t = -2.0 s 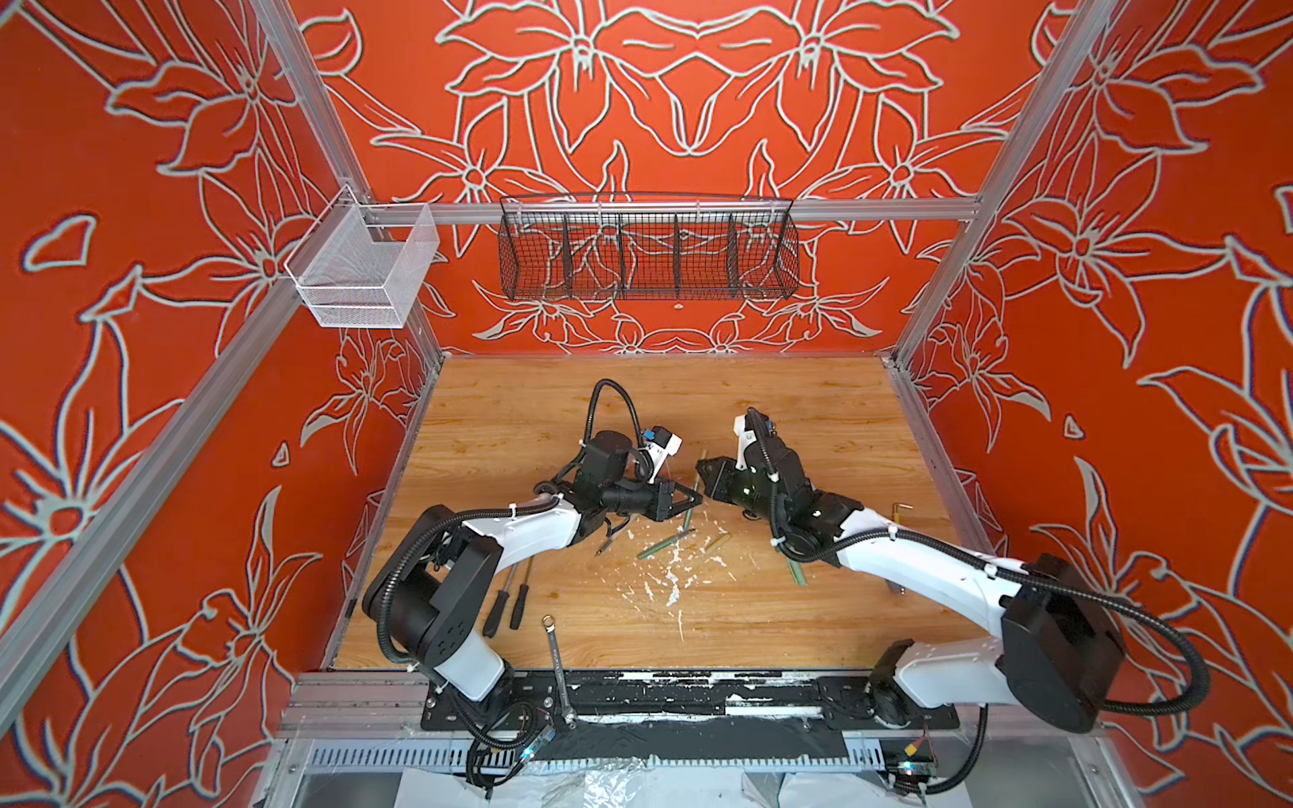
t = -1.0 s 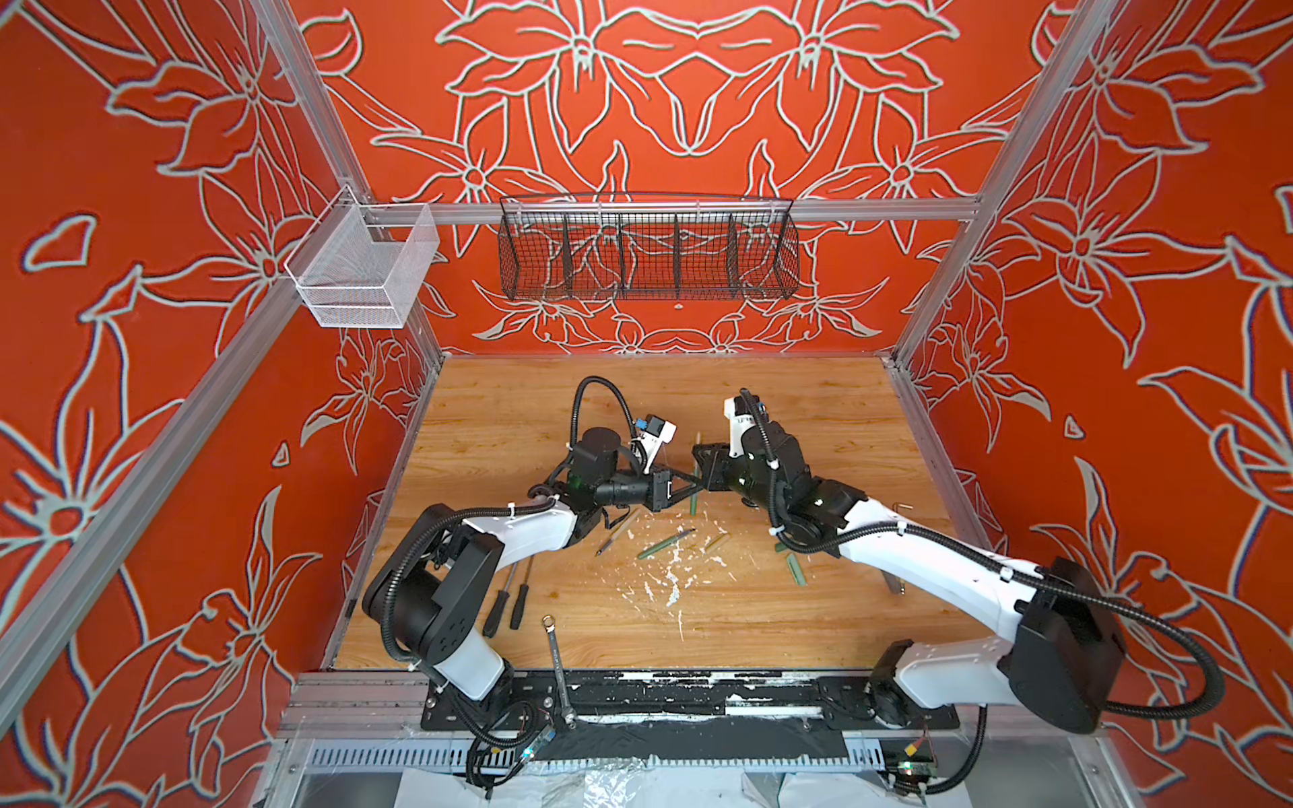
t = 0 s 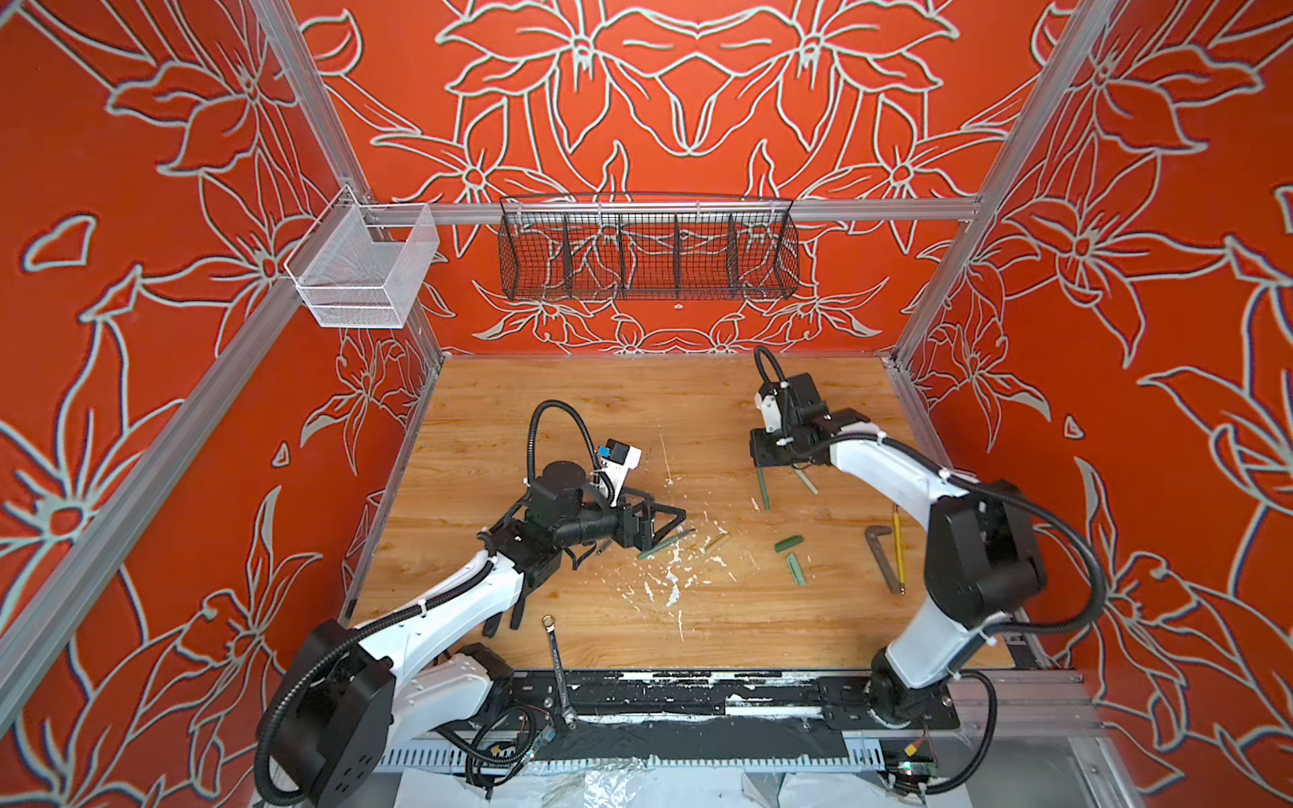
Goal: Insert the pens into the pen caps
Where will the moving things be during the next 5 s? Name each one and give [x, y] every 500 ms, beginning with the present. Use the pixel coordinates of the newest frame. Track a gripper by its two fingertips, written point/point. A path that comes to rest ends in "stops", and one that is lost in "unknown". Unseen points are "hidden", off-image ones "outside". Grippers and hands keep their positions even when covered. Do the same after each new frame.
olive pen: [760, 481] [782, 487] [800, 477] stops
tan pen cap: [754, 446] [762, 459] hidden hidden hidden hidden hidden [784, 454] stops
robot's left gripper: [654, 496]/[682, 516] [646, 500]/[676, 519] [646, 498]/[677, 516] [647, 497]/[678, 515] [641, 491]/[675, 506] [653, 506]/[689, 520] [634, 507]/[675, 523] [562, 499]/[610, 498] [538, 498]/[587, 492] stops
robot's right gripper: [751, 451]/[755, 451] [764, 466]/[767, 464] [780, 458]/[783, 456] [775, 458]/[791, 449] [757, 459]/[793, 448] [738, 511]/[774, 503] [720, 516]/[749, 511] [659, 547]/[686, 540] [643, 538]/[672, 536] [644, 528]/[658, 526] [658, 529]/[668, 526]

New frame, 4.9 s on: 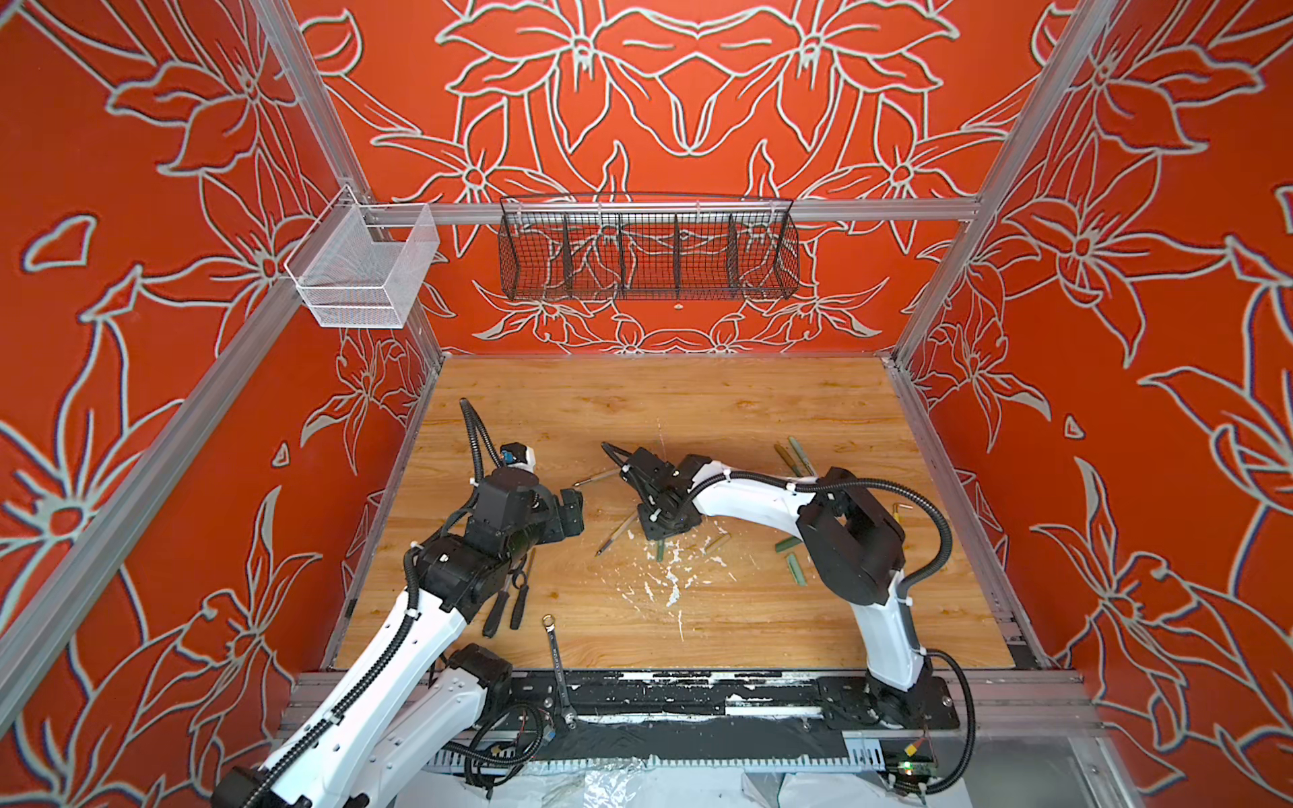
green pen: [661, 531] [665, 531] [671, 531] [671, 531] [671, 531] [676, 532] [685, 535] [688, 535] [689, 535] [689, 535] [682, 523]
robot's left gripper: [529, 500]/[579, 494] [531, 501]/[581, 495] [543, 495]/[591, 493] [572, 502]/[615, 503] [579, 508]/[622, 508] [580, 508]/[622, 508] [592, 512]/[631, 514] [624, 513]/[659, 520] stops
robot's right gripper: [656, 529]/[667, 526] [662, 522]/[676, 518] [665, 504]/[678, 501] [666, 501]/[674, 499] [667, 502]/[679, 499] [671, 507]/[677, 506] [671, 510]/[674, 509] [660, 481]/[666, 480] [670, 512]/[685, 508] [677, 523]/[683, 520] [667, 498]/[672, 497]

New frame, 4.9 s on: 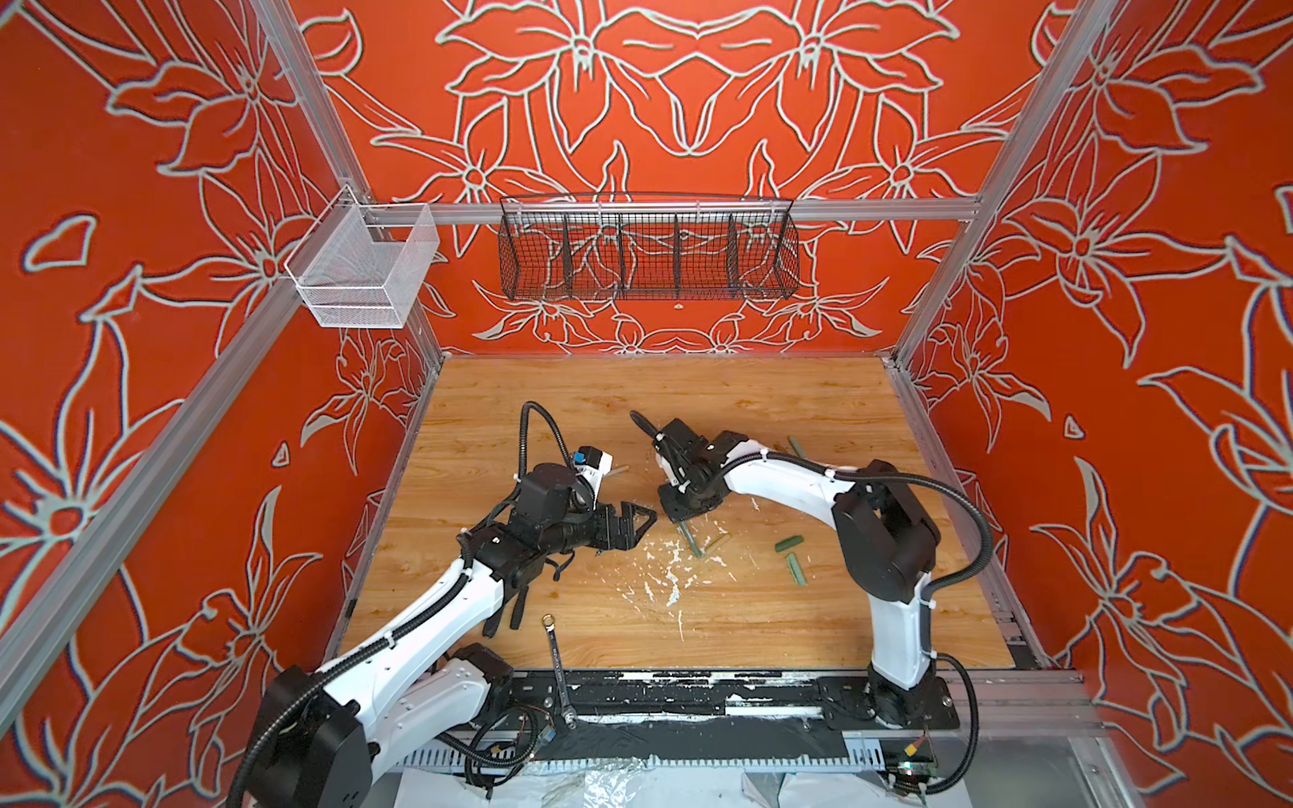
green pen: [685, 529] [669, 499] [665, 494] [659, 494] [650, 504] [646, 511] [646, 511] [644, 511] stops
dark green pen cap: [788, 543] [788, 543] [788, 543] [788, 543] [788, 543] [788, 543] [786, 543] [776, 541] [767, 539] stops
robot's left gripper: [617, 508]/[654, 516] [637, 493]/[669, 504] [665, 483]/[673, 487] [666, 489]/[667, 490] [654, 500]/[656, 501] [653, 506]/[655, 507] [652, 508]/[654, 509] [650, 509]/[652, 509] [650, 508]/[652, 509] [648, 506]/[651, 507] [644, 498]/[646, 498]
robot's right gripper: [672, 512]/[676, 511] [654, 472]/[657, 471] [654, 467]/[655, 465] [657, 465]/[665, 458] [733, 479]/[765, 486] [764, 519]/[801, 533] [762, 532]/[796, 545] [764, 534]/[777, 539] [751, 530]/[773, 536] [727, 535]/[749, 536] [737, 529]/[760, 529]

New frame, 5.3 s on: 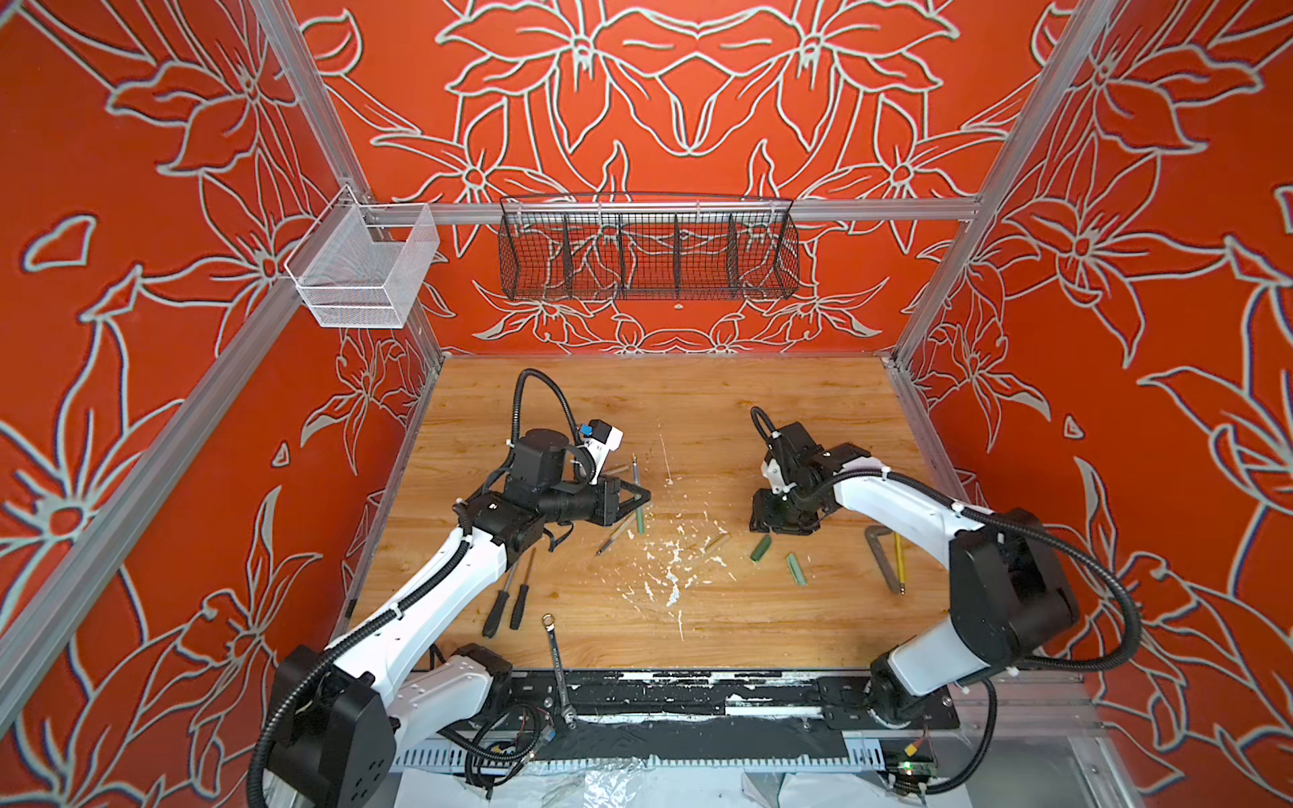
green pen: [638, 497] [637, 496] [636, 495] [636, 494] [634, 492] [632, 491] [631, 491] [630, 491] [650, 509] [675, 533] [691, 547]
dark green pen cap: [762, 547] [759, 547] [758, 547] [758, 547] [756, 547] [753, 547] [752, 546] [753, 547] [752, 539] [746, 522] [732, 499]
robot's left gripper: [644, 493]/[646, 494] [644, 491]/[646, 491] [643, 492]/[645, 492] [643, 490]/[645, 491] [640, 490]/[642, 491] [639, 489]/[641, 489] [638, 487]/[640, 488] [637, 488]/[639, 489] [642, 496]/[644, 496] [692, 550]/[693, 551] [707, 553]/[709, 554]
robot's right gripper: [750, 528]/[774, 530] [743, 540]/[766, 544] [742, 544]/[760, 544] [746, 548]/[763, 546] [741, 545]/[762, 546] [740, 537]/[752, 539] [741, 538]/[753, 539] [748, 540]/[754, 540] [745, 541]/[749, 540] [741, 503]/[745, 503] [726, 478]/[730, 479]

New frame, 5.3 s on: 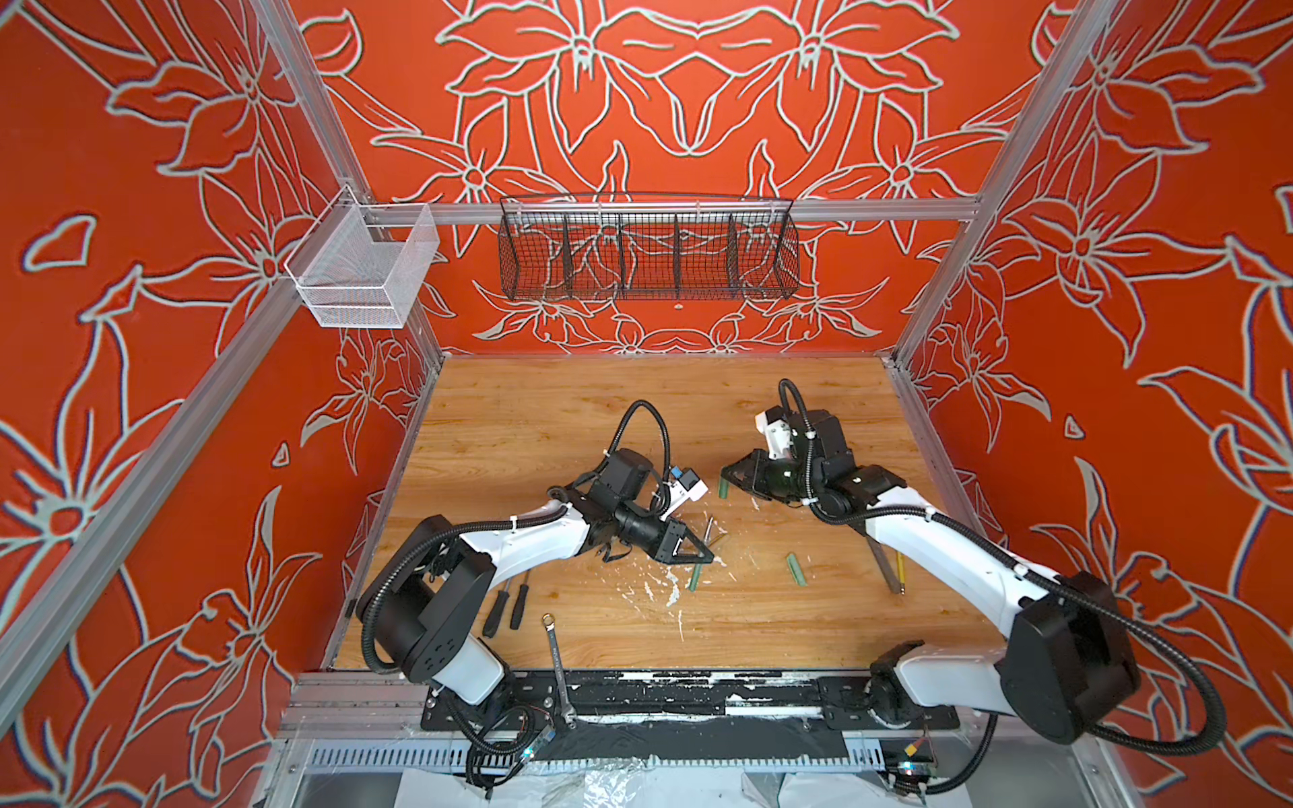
green pen: [701, 555] [700, 553] [698, 549] [696, 544] [693, 540] [691, 539] [689, 535] [687, 527] [684, 524] [702, 519] [740, 509]
dark green pen cap: [723, 485] [715, 486] [709, 489] [706, 493] [703, 494] [700, 492] [696, 493] [691, 496] [688, 493] [704, 492] [737, 484]
robot's left gripper: [706, 555]/[708, 556] [706, 550]/[707, 551] [704, 546]/[705, 547] [702, 540]/[703, 541] [696, 536]/[698, 537] [695, 533]/[697, 534] [695, 530]/[696, 531] [694, 522]/[696, 522] [689, 519]/[690, 520] [690, 498]/[698, 503] [660, 513]/[686, 524]
robot's right gripper: [721, 473]/[725, 474] [712, 473]/[715, 474] [707, 477]/[710, 478] [703, 480]/[706, 482] [697, 482]/[700, 483] [695, 481]/[699, 482] [695, 479]/[698, 479] [690, 488]/[693, 489] [685, 492]/[688, 492] [692, 474]/[695, 475] [737, 472]/[741, 472]

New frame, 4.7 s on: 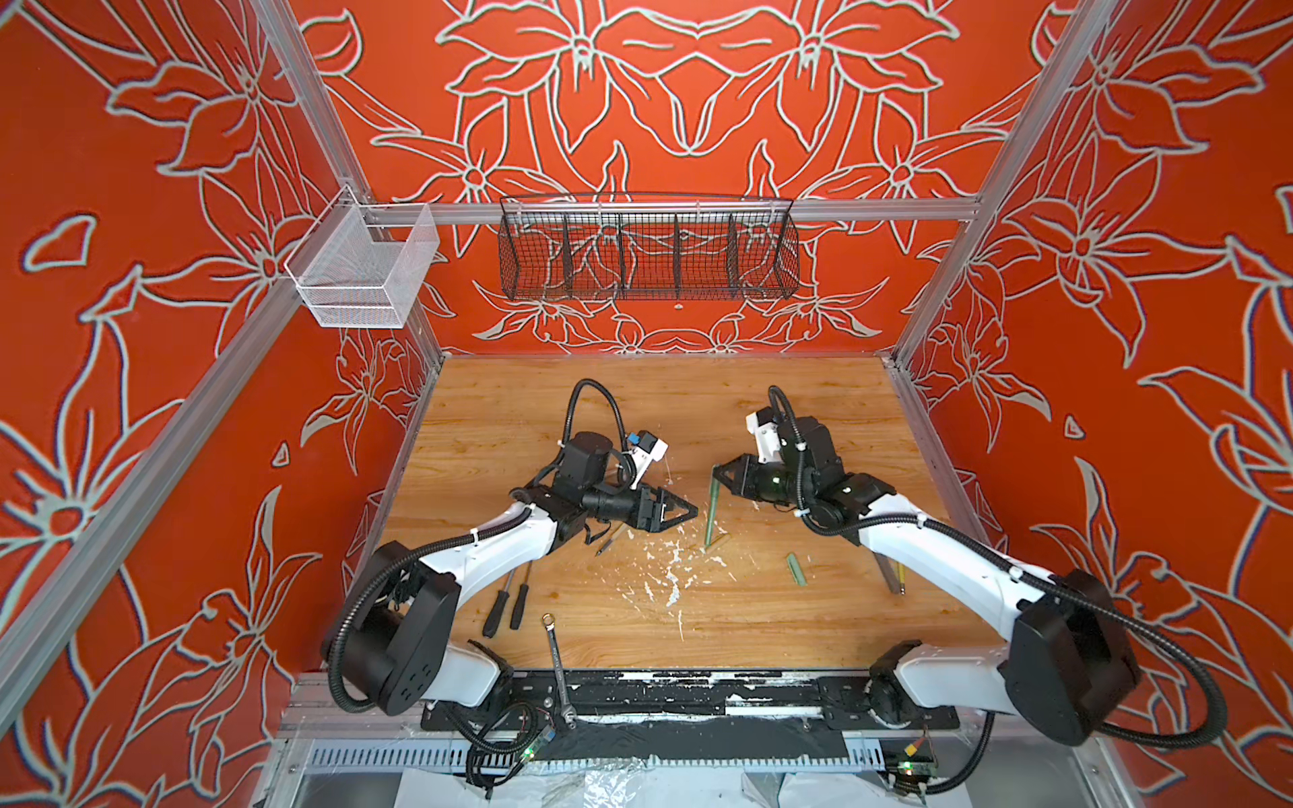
green pen: [711, 517] [760, 503] [788, 491] [801, 484] [804, 481] [804, 481] [804, 481] hidden hidden [804, 481] [804, 481]
dark green pen cap: [713, 491] [754, 479] [770, 471] [783, 464] [786, 461] [786, 461] hidden hidden hidden [786, 461] [786, 461]
robot's left gripper: [674, 502]/[692, 512] [658, 507]/[685, 519] [654, 506]/[682, 519] [653, 505]/[681, 519] [651, 504]/[680, 518] [597, 493]/[639, 496] [531, 500]/[579, 489] [514, 508]/[562, 494] [514, 509]/[562, 495] [502, 507]/[550, 492] [490, 510]/[540, 492]
robot's right gripper: [713, 472]/[717, 473] [747, 466]/[751, 466] [768, 468]/[772, 465] [784, 460]/[787, 457] [770, 463]/[791, 450] [715, 488]/[743, 475] [626, 523]/[646, 507] [606, 516]/[621, 497] [610, 541]/[621, 518] [620, 540]/[624, 523] [617, 544]/[620, 531]

